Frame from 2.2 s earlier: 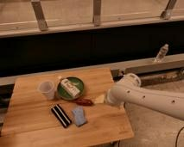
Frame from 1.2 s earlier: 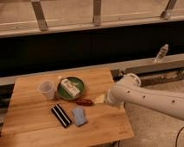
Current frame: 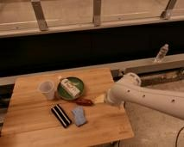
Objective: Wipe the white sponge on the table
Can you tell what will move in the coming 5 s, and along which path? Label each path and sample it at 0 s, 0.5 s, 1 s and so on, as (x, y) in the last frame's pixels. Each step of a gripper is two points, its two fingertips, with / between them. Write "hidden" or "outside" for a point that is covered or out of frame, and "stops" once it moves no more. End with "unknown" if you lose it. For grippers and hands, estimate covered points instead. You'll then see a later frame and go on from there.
pale blue-white sponge: (79, 116) (79, 116) (79, 116) (79, 116) (79, 116) (79, 116) (79, 116) (80, 117) (82, 117) (84, 116) (88, 114)
robot's right gripper: (96, 102)/(116, 105) (90, 102)/(110, 102) (89, 102)/(109, 102) (84, 110)/(103, 107) (69, 123)/(89, 117) (71, 119)/(90, 113) (75, 117)/(94, 113) (79, 118)/(91, 116) (82, 119)/(87, 118) (82, 119)/(87, 118) (90, 116)/(95, 116)

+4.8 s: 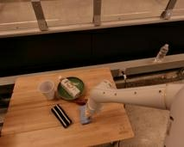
pale blue-white sponge: (85, 115) (91, 114) (96, 114) (95, 114) (92, 115) (86, 115) (80, 115) (72, 114) (70, 117) (81, 115) (87, 110)
robot's right gripper: (85, 116)/(90, 116) (95, 116)/(100, 116) (97, 116)/(102, 116) (97, 116)/(101, 116) (89, 118)/(94, 117) (83, 121)/(88, 120) (80, 117)/(85, 116) (70, 116)/(76, 114) (70, 119)/(75, 117) (82, 117)/(88, 116) (87, 113)/(92, 112)

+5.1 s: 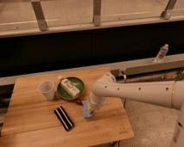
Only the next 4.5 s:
pale blue-white sponge: (88, 109) (85, 105) (76, 118) (78, 127) (83, 118) (87, 108) (80, 119) (80, 129) (84, 116) (81, 118)
dark red packet: (84, 102) (83, 100) (81, 99) stops
robot's right gripper: (88, 111)/(94, 110) (86, 107)/(91, 106) (77, 120)/(82, 118) (79, 128)/(84, 127) (89, 118)/(94, 117) (87, 110)/(92, 109) (80, 121)/(85, 120) (80, 131)/(86, 129) (84, 117)/(90, 116) (76, 117)/(89, 113)

